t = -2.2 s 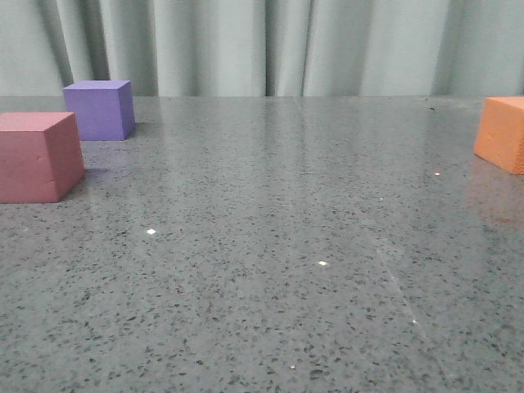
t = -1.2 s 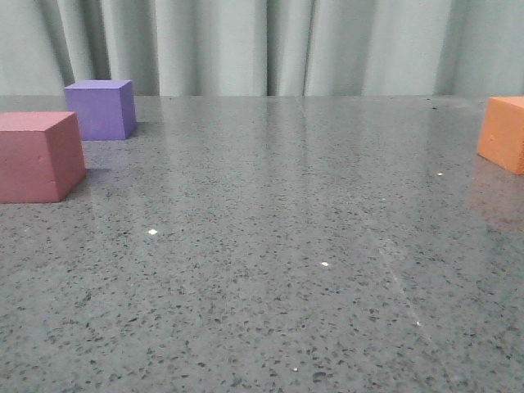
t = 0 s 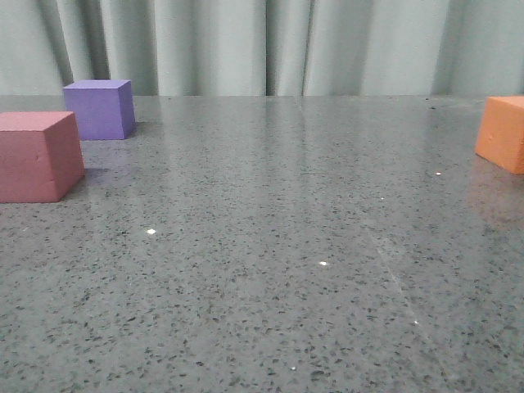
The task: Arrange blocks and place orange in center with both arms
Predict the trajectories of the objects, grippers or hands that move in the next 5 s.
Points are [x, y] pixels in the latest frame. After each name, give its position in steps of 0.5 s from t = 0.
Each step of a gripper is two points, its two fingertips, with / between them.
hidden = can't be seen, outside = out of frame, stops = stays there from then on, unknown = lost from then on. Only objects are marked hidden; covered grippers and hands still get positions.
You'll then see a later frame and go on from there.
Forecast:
orange block: [511, 134] [511, 134] [511, 134] [441, 86] [362, 74] [269, 116] [259, 120] [257, 125] stops
robot's right gripper: outside outside [499, 110]/outside [488, 112]/outside [317, 57]/[361, 66] [250, 102]/[295, 109] [240, 104]/[284, 112] [225, 88]/[285, 99] outside outside outside

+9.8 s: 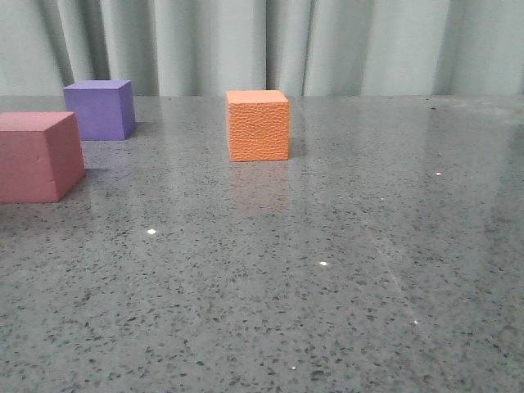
orange block: [257, 125] [257, 125] [257, 125] [257, 125] [257, 125] [257, 125] [245, 102] [215, 46] [88, 45] [53, 59] [56, 80]
robot's left gripper: outside outside [235, 23]/[304, 14] [233, 38]/[301, 31] [225, 96]/[290, 92] [228, 110]/[291, 108] [244, 108]/[281, 107] [220, 28]/[259, 28] [74, 25]/[115, 22] [36, 41]/[77, 38] [52, 63]/[91, 60]

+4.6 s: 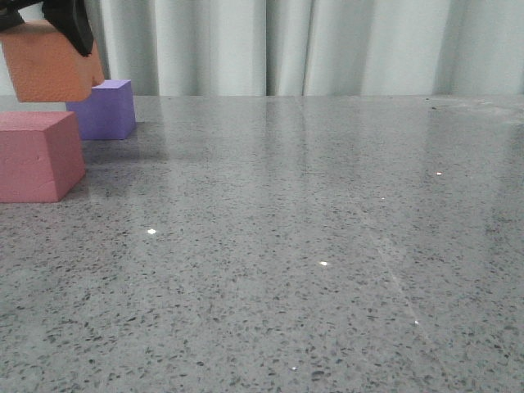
orange block: [52, 61] [58, 85] [63, 108] [67, 121] [72, 127] stops
robot's left gripper: [39, 44]/[80, 41] [56, 73]/[95, 70] [56, 97]/[93, 95] [58, 103]/[96, 100] [56, 121]/[111, 117] [43, 93]/[102, 88] outside outside outside outside outside

